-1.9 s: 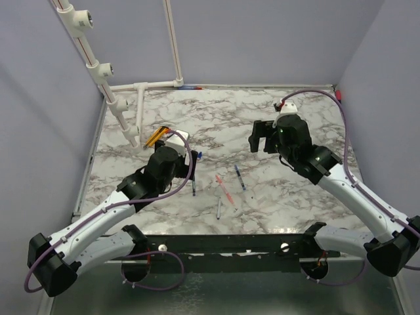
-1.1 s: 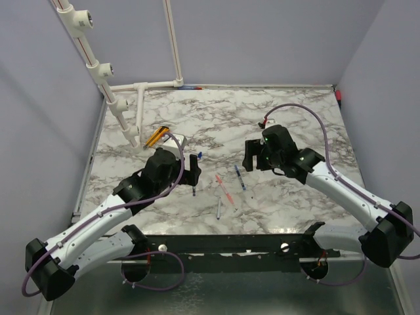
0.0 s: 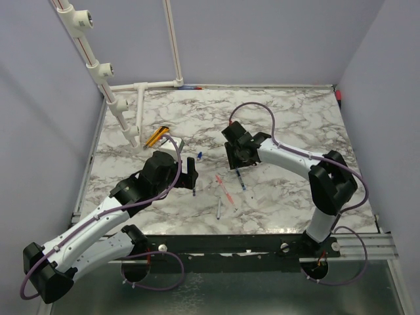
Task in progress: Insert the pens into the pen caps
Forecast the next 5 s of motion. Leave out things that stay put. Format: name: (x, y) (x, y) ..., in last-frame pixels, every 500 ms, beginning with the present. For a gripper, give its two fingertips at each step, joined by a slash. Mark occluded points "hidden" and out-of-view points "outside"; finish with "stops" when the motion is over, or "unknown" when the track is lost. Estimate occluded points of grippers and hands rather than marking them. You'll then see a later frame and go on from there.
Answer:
blue pen: (240, 177) (240, 177) (240, 177) (240, 178) (240, 178) (240, 175) (232, 178) (225, 177) (219, 176) (215, 174) (212, 175)
robot's left gripper: (177, 169)/(197, 173) (177, 169)/(197, 173) (177, 169)/(198, 174) (177, 169)/(198, 174) (178, 170)/(198, 175) (191, 172)/(210, 179) (214, 174)/(226, 183) (221, 176)/(227, 185) (224, 175)/(226, 179) (225, 176)/(225, 176) (225, 176)/(225, 176)
robot's right gripper: (233, 167)/(241, 165) (233, 168)/(239, 166) (234, 166)/(239, 165) (235, 167)/(237, 167) (238, 167)/(238, 167) (238, 161)/(238, 161) (227, 161)/(227, 161) (214, 164)/(214, 164) (211, 158)/(211, 158) (215, 155)/(215, 155) (216, 159)/(218, 156)

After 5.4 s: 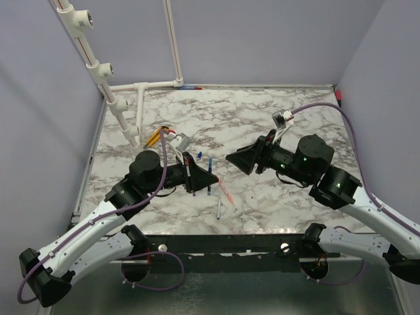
blue pen: (209, 176) (200, 178) (195, 181) (194, 182) (194, 182) (194, 182) (194, 182) (194, 182) (196, 183) (201, 188) (204, 192)
clear pen cap: (252, 194) (252, 194) (252, 194) (252, 194) (252, 194) (252, 194) (252, 194) (254, 194) (253, 185) (236, 164) (218, 155)
robot's left gripper: (218, 178)/(218, 178) (206, 179)/(207, 180) (202, 182)/(203, 183) (201, 183)/(202, 183) (202, 183)/(202, 183) (201, 183)/(202, 183) (201, 183)/(202, 183) (202, 183)/(202, 183) (203, 184)/(204, 185) (209, 189)/(209, 190) (212, 196)/(212, 196)
robot's right gripper: (228, 155)/(237, 150) (248, 170)/(263, 169) (258, 189)/(272, 194) (259, 194)/(271, 200) (260, 195)/(268, 201) (261, 193)/(268, 199) (263, 196)/(267, 199) (265, 197)/(265, 197) (262, 184)/(262, 184) (240, 158)/(241, 158) (220, 145)/(220, 145)

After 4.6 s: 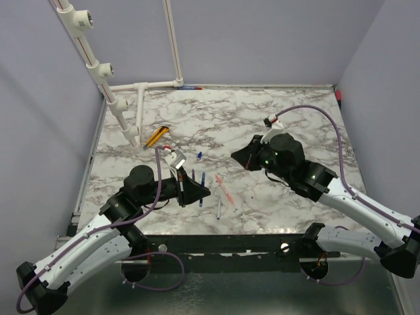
clear pen cap: (234, 161) (215, 154) (206, 162) (201, 167) (200, 167) (199, 168) (198, 169) (198, 170) (197, 170) (197, 173) (196, 175)
robot's right gripper: (234, 154)/(235, 154) (215, 147)/(215, 147) (201, 157)/(201, 157) (200, 158)/(200, 158) (200, 158)/(200, 158) (199, 159)/(199, 159) (197, 161)/(197, 161) (196, 163)/(196, 163) (198, 163)/(198, 163) (196, 166)/(196, 166) (196, 169)/(196, 169)

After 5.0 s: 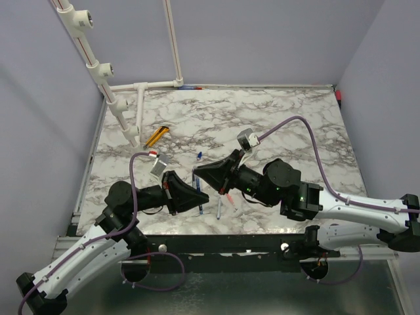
blue pen: (199, 194) (198, 192) (200, 186) (198, 184) (197, 184) (197, 184) (197, 184) (199, 184) stops
robot's left gripper: (209, 197)/(209, 197) (208, 195)/(208, 195) (210, 188)/(210, 188) stops
robot's right gripper: (196, 169)/(196, 169) (195, 169)/(196, 169) (194, 179)/(201, 171) (200, 165)/(213, 154) (187, 161)/(196, 153) (186, 165)/(193, 159) (189, 166)/(191, 164) (192, 166)/(193, 165) (196, 164)/(197, 164) stops

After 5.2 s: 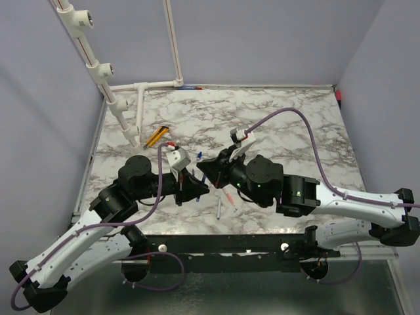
blue pen: (201, 184) (199, 184) (195, 183) (188, 182) (180, 181) (172, 181) (171, 182) stops
robot's left gripper: (209, 187)/(209, 187) (208, 189)/(208, 189) (204, 185)/(205, 186) (190, 176)/(191, 177) (181, 182)/(181, 182) (170, 180)/(171, 180) (170, 180)/(172, 180) (168, 180)/(175, 179) (176, 167)/(186, 167) (185, 176)/(195, 176) (187, 180)/(196, 180)
robot's right gripper: (199, 164)/(200, 164) (196, 165)/(198, 163) (207, 143)/(223, 137) (248, 148)/(269, 146) (249, 180)/(268, 177) (249, 188)/(267, 184) (247, 189)/(265, 185) (244, 188)/(263, 184) (243, 185)/(262, 181) (245, 186)/(264, 182) (246, 186)/(266, 182)

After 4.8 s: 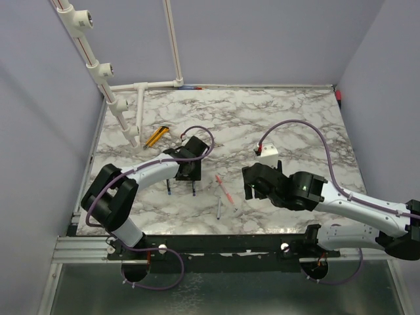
robot's left gripper: (187, 178)/(196, 178) (188, 180)/(194, 180) (190, 180)/(190, 180) (193, 173)/(193, 173) (202, 175)/(202, 175) (206, 182)/(206, 182) (205, 184)/(205, 184) (202, 183)/(202, 183) (201, 184)/(205, 189) (204, 187)/(206, 190) (207, 187)/(207, 188)
robot's right gripper: (246, 186)/(265, 182) (246, 186)/(266, 182) (246, 187)/(266, 183) (238, 187)/(256, 182) (219, 180)/(236, 175) (208, 173)/(222, 169) (200, 170)/(208, 167) (197, 170)/(197, 170) (195, 167)/(196, 167) stops

